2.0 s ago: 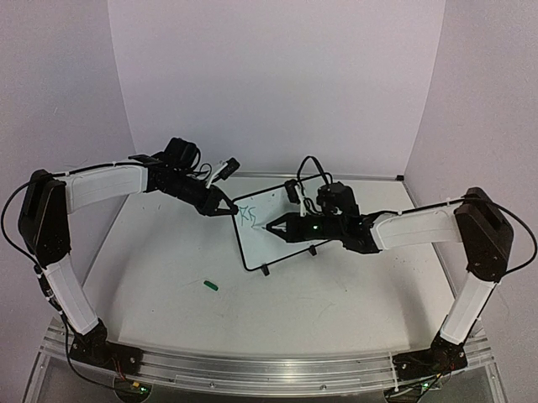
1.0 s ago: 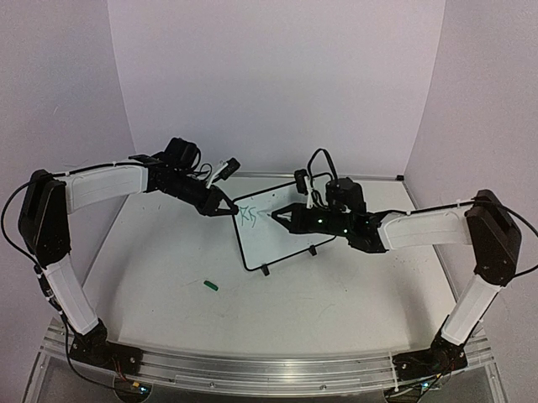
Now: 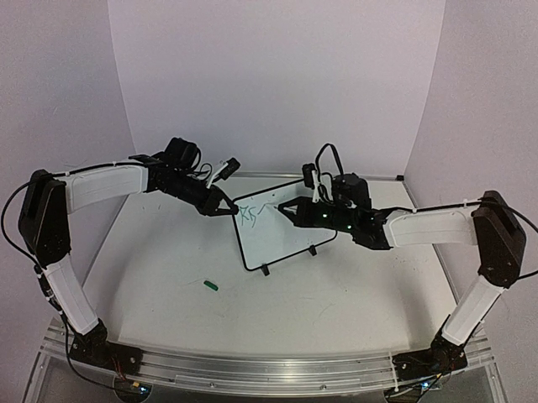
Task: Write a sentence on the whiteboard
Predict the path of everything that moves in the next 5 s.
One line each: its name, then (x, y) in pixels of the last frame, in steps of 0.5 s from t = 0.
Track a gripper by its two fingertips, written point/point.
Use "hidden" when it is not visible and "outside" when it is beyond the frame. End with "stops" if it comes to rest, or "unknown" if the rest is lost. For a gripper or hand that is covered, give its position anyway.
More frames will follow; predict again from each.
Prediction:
white marker pen: (284, 208) (281, 211) (279, 213) (279, 217) (283, 217) (288, 213) (290, 214) (290, 216) (291, 218) (288, 221) (295, 212)
right gripper: (277, 210)/(278, 205) (275, 212)/(276, 207) (273, 214)/(274, 210) (273, 218)/(274, 213) (277, 218)/(278, 213) (282, 215)/(282, 210) (284, 215)/(285, 210) (284, 217)/(285, 212) (284, 219)/(285, 214) (281, 222)/(282, 217) (288, 213)/(289, 208)

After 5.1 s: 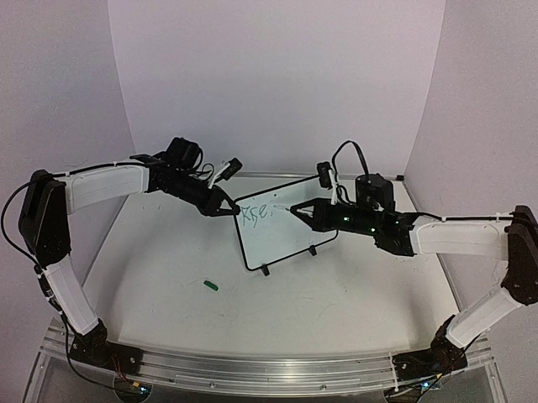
white marker pen: (296, 211) (309, 205) (308, 204) (305, 206) (301, 207) (304, 211) (305, 212) (305, 216) (307, 205) (309, 195) (306, 194)
right gripper: (289, 212)/(290, 207) (302, 206)/(303, 201) (302, 205)/(303, 201) (299, 207)/(300, 201) (295, 208)/(296, 203) (298, 212)/(299, 207) (299, 213)/(300, 208) (299, 217)/(300, 212) (300, 205)/(301, 201) (302, 195)/(303, 191) (299, 194)/(300, 190)

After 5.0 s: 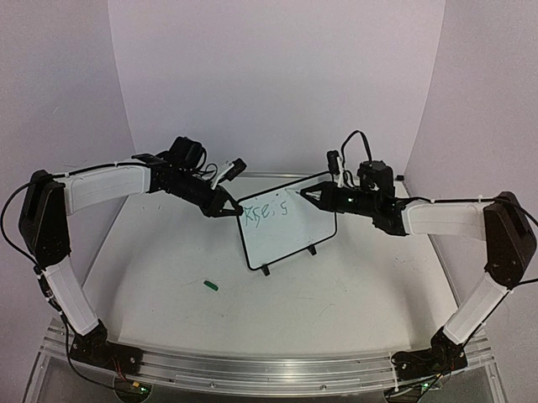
white marker pen: (306, 194) (308, 208) (308, 210) (308, 207) (310, 205) (312, 208) (313, 214) (318, 210) (324, 202) (319, 204) (316, 207)
right gripper: (299, 194)/(300, 190) (302, 209)/(303, 204) (302, 211)/(303, 206) (302, 208)/(303, 203) (304, 206)/(305, 201) (306, 209)/(307, 204) (307, 215)/(308, 210) (311, 211)/(312, 206) (318, 202)/(318, 197) (312, 205)/(313, 200) (311, 208)/(311, 203)

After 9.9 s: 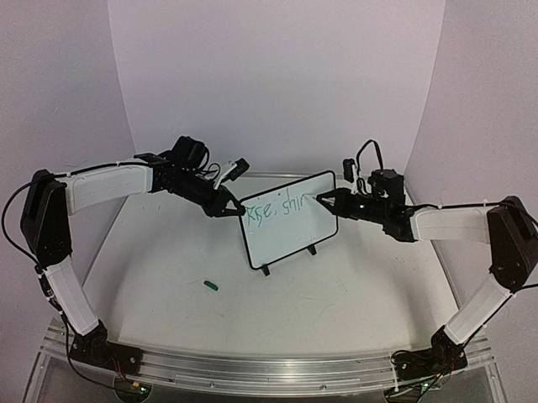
white marker pen: (322, 200) (324, 202) (326, 210) (329, 202) (329, 202) (329, 202) (328, 200) (328, 199) (328, 205) (331, 206) (341, 197)
right gripper: (316, 200)/(317, 196) (318, 203)/(319, 198) (320, 210)/(321, 205) (323, 203)/(324, 198) (323, 203)/(324, 198) (323, 202)/(324, 198) (322, 200)/(323, 196) (322, 198)/(323, 194) (322, 205)/(323, 201) (325, 206)/(327, 201) (335, 197)/(337, 192)

